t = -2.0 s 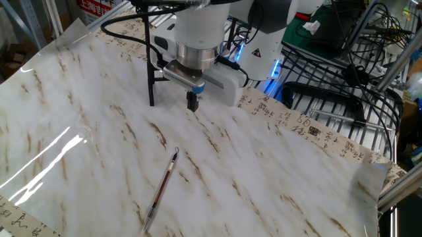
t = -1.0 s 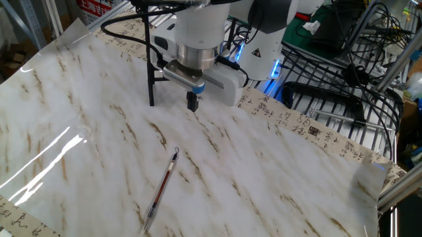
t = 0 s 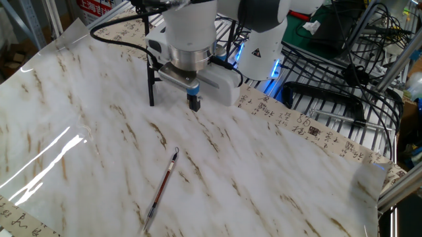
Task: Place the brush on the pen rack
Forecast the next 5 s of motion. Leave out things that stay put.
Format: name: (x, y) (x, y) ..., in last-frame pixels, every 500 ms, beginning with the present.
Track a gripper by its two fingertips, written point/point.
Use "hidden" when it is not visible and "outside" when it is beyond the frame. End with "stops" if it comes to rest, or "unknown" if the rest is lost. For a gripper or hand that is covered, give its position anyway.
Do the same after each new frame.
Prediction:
gripper: (195, 108)/(195, 108) (193, 109)/(193, 109) (187, 114)/(187, 114) stops

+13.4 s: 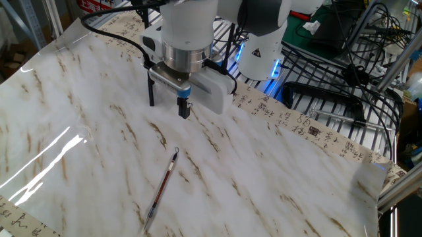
gripper: (184, 115)/(184, 115) (182, 122)/(182, 122) (177, 137)/(177, 137) (174, 152)/(174, 152) (174, 158)/(174, 158) (171, 163)/(171, 163) (166, 166)/(166, 166) (165, 169)/(165, 169) (165, 172)/(165, 172) (165, 175)/(165, 175) (165, 177)/(165, 177)

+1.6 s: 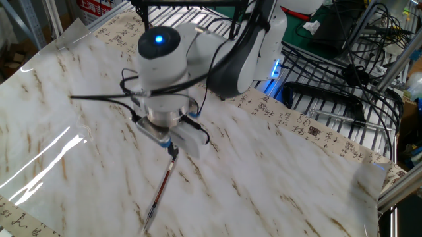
gripper: (174, 153)/(174, 153) (173, 160)/(173, 160) (170, 165)/(170, 165) (166, 166)/(166, 166) (165, 170)/(165, 170) (165, 173)/(165, 173) (165, 175)/(165, 175) (165, 177)/(165, 177) stops

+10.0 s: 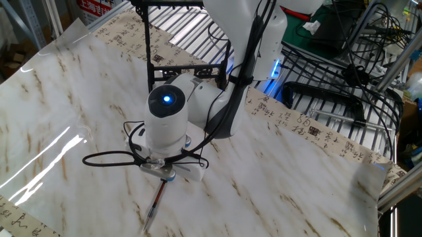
gripper: (165, 179)/(165, 179) (165, 179)/(165, 179) (165, 179)/(165, 179) (160, 177)/(171, 181) (156, 177)/(184, 186) stops

